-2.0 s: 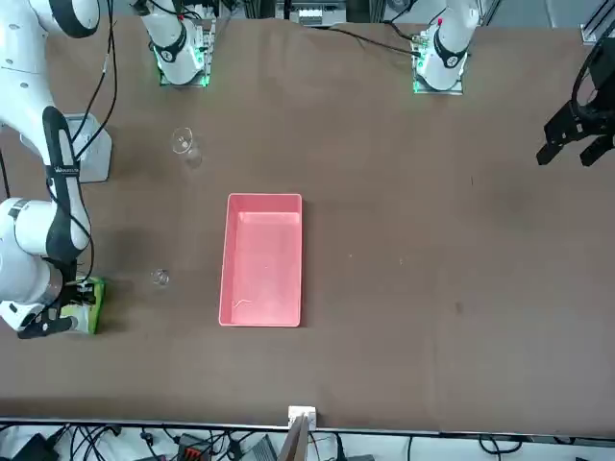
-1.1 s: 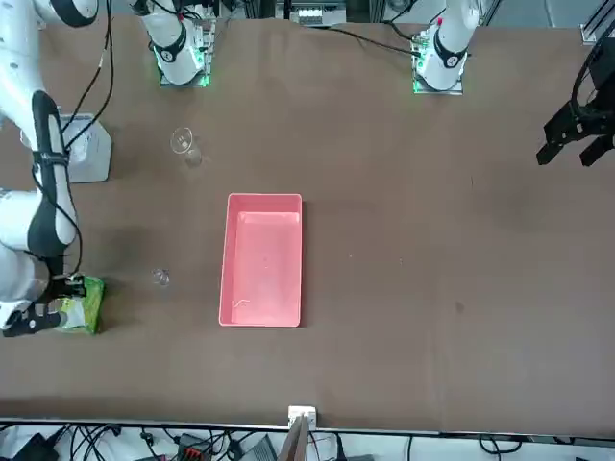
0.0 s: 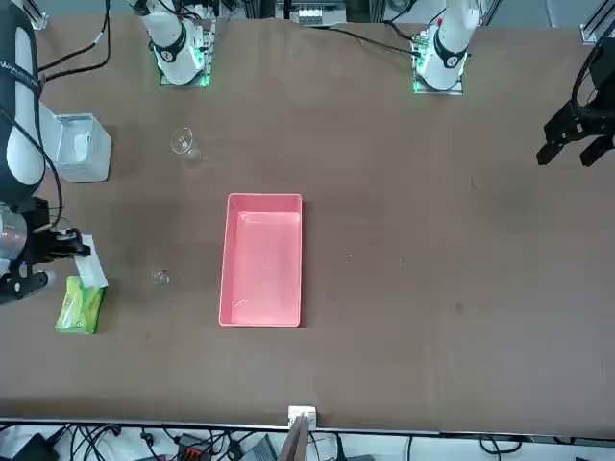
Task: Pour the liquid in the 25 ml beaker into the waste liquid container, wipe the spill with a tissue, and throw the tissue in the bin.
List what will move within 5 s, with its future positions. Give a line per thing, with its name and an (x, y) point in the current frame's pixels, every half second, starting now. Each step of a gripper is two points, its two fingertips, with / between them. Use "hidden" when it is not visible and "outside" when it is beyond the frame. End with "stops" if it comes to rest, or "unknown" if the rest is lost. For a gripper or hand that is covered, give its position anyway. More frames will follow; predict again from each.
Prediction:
white tissue: (90, 262) (117, 260) (156, 256) (192, 255) (206, 257) (209, 259) (209, 263) (210, 266) (212, 267) stops
left gripper: (90, 249)/(90, 255) (125, 246)/(125, 252) (164, 242)/(163, 248) (198, 243)/(197, 249) (210, 250)/(209, 255) (213, 254)/(213, 258) (214, 258)/(214, 263) (217, 261)/(217, 266) (219, 262)/(219, 267) stops

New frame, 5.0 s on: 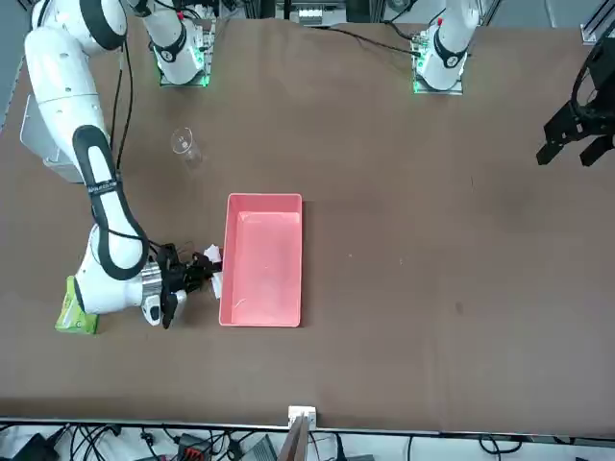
left gripper: (222, 264)/(222, 269) (222, 269)/(222, 273) (222, 272)/(222, 277) (222, 274)/(222, 279) (222, 275)/(222, 279) (222, 276)/(222, 280) (222, 276)/(222, 280) (222, 276)/(222, 280) (222, 277)/(222, 282) (221, 281)/(221, 286) (220, 287)/(220, 292)

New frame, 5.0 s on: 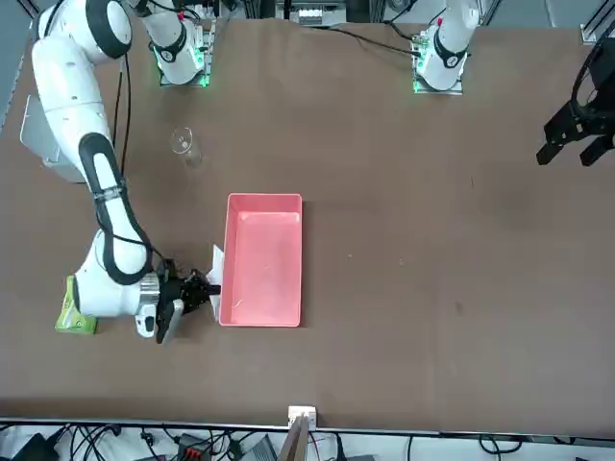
white tissue: (215, 281) (202, 281) (165, 268) (145, 248) (117, 213) (95, 172) (68, 128) (56, 112) (53, 107) (52, 110) (53, 114)
left gripper: (220, 287)/(220, 292) (198, 279)/(198, 284) (170, 255)/(170, 261) (142, 232)/(142, 237) (113, 195)/(112, 201) (87, 150)/(86, 155) (67, 109)/(66, 116) (52, 94)/(52, 101) (43, 85)/(43, 91) (45, 90)/(45, 96) (45, 92)/(45, 98)

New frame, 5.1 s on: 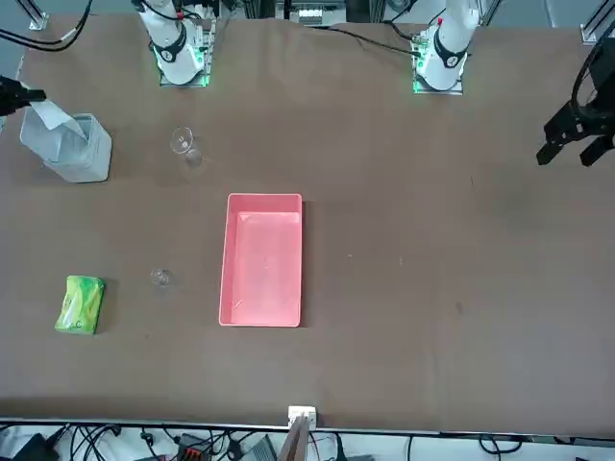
white tissue: (53, 114) (52, 118) (52, 120) (49, 131) (52, 141) (56, 147) (60, 149) (66, 148) (72, 147) stops
left gripper: (45, 92)/(45, 99) (45, 90)/(45, 97) (45, 89)/(45, 96) (47, 105)/(47, 110) (55, 119)/(55, 125) (61, 130)/(61, 136) (60, 138)/(58, 145) (53, 154)/(43, 166) (46, 170)/(28, 188) (43, 185)/(18, 207) (52, 200)/(23, 218)

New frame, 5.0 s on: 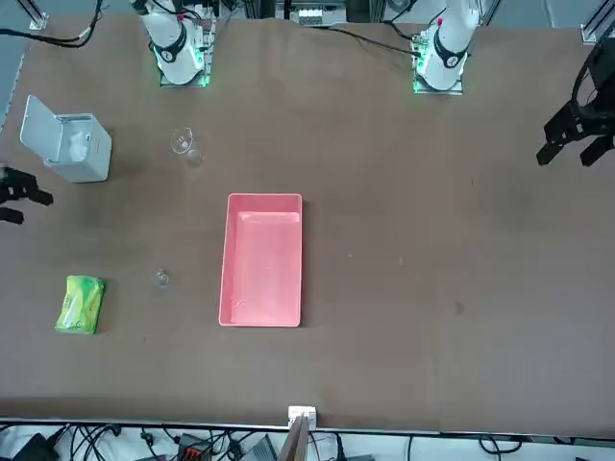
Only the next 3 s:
left gripper: (52, 200)/(23, 218) (83, 195)/(49, 200) (91, 184)/(56, 180) (86, 162)/(49, 164) (93, 159)/(55, 160) (99, 158)/(61, 160) (104, 158)/(65, 161)

